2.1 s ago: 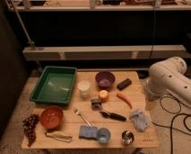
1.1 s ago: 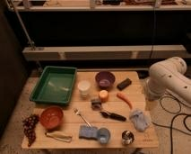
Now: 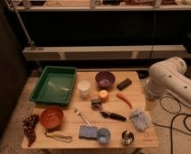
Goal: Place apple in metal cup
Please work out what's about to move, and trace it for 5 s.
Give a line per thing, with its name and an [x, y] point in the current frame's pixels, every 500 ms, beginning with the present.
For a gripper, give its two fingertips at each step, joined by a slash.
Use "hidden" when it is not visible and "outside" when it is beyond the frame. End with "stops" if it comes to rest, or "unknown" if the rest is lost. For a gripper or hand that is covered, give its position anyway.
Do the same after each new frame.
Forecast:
robot's right gripper: [146, 109]/[142, 92] [143, 104]/[135, 87] [130, 93]/[118, 79] [129, 91]/[116, 79] [121, 88]/[107, 78] [120, 89]/[107, 80] [114, 90]/[100, 83] [112, 92]/[97, 86] [112, 97]/[97, 92] [111, 98]/[96, 94] [109, 98]/[95, 93]

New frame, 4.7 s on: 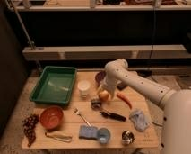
apple: [104, 95] [104, 95] [103, 95] [103, 96] [104, 94] [116, 89] [124, 93] [128, 97] [133, 103] [139, 111] [147, 120]
robot's right gripper: [110, 98]/[96, 94] [109, 98]/[95, 93] [108, 98]/[94, 94] [106, 99]/[96, 95] [103, 96]/[102, 95] [112, 91]/[111, 90] [121, 94]/[120, 93] [122, 95]/[121, 94] [130, 104]/[128, 103] [136, 112]/[135, 111] [144, 121]/[142, 121]

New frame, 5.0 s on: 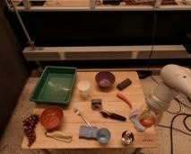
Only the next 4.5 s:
apple: [147, 120] [150, 126] [154, 132] [152, 135] [143, 133] [133, 132] [132, 134] [131, 136] [130, 136] [129, 136]
robot's right gripper: [144, 121]/[142, 121] [151, 132]/[149, 132] [153, 136]/[152, 136] [152, 135]/[150, 135] [140, 131]/[139, 131] [130, 132]/[129, 132] [129, 134]/[127, 134] [134, 137]/[121, 134] [139, 137]/[118, 133] [139, 137]/[118, 133]

